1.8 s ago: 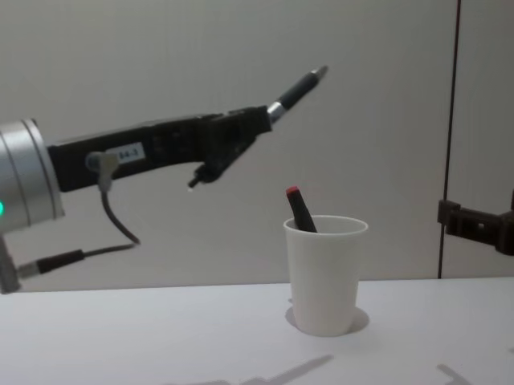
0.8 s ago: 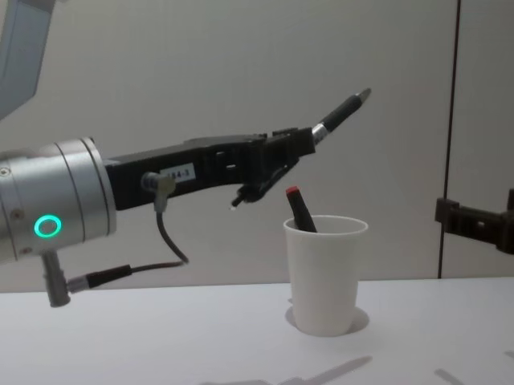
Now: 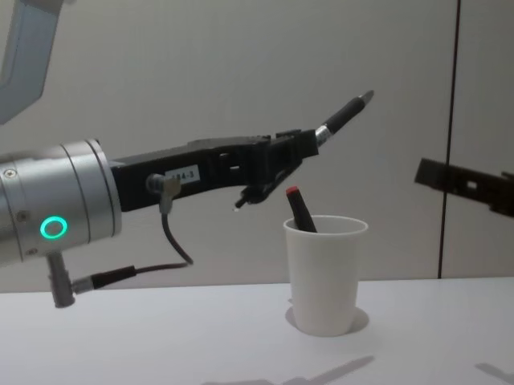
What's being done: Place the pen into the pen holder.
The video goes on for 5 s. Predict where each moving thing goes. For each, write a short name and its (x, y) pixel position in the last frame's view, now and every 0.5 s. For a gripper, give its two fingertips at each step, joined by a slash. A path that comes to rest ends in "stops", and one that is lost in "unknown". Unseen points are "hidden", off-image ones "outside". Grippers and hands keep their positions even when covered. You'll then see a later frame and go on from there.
right gripper: (420, 171)/(495, 181) (396, 114)/(447, 156) (372, 70)/(404, 137) (346, 59)/(375, 136) (321, 70)/(352, 145) (305, 73)/(337, 148) (305, 76)/(336, 150) (306, 81)/(338, 154) (309, 86)/(336, 149) (315, 99)/(330, 135) (321, 109)/(327, 124)

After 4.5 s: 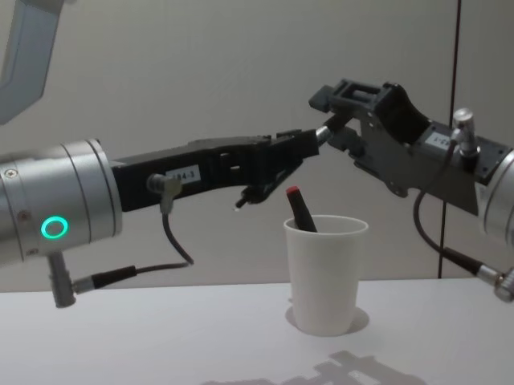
black and silver pen: (304, 152) (303, 155) (333, 173) (333, 175) (358, 158) (381, 139) (382, 120) (353, 120) (335, 127) (331, 138) (329, 235)
left gripper: (316, 143)/(300, 140) (316, 144)/(301, 141) (322, 142)/(297, 139) (340, 143)/(286, 140) (345, 144)/(280, 141) stops
right gripper: (315, 99)/(330, 136) (321, 108)/(327, 124) (324, 111)/(329, 126) (323, 111)/(329, 125) (348, 98)/(354, 111) (369, 82)/(377, 93) (366, 67)/(377, 73) (331, 71)/(346, 73) (311, 83)/(326, 83) (308, 97)/(322, 95) (305, 126)/(323, 120)

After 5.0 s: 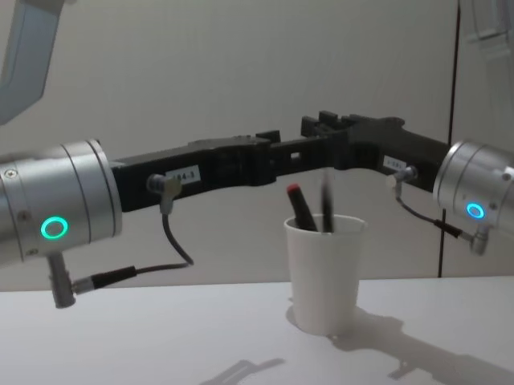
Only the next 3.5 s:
black and silver pen: (328, 242) (314, 254) (308, 258) stops
left gripper: (347, 144)/(277, 141) (347, 144)/(277, 141) (347, 144)/(277, 141) (342, 148)/(272, 144) (316, 167)/(244, 156) (291, 187)/(217, 169) (273, 196)/(199, 174) (262, 197)/(186, 173)
right gripper: (304, 128)/(323, 122) (293, 138)/(333, 125) (295, 136)/(350, 121) (326, 126)/(383, 118) (355, 149)/(416, 141) (384, 173)/(449, 164) (410, 191)/(478, 181) (433, 206)/(504, 195)

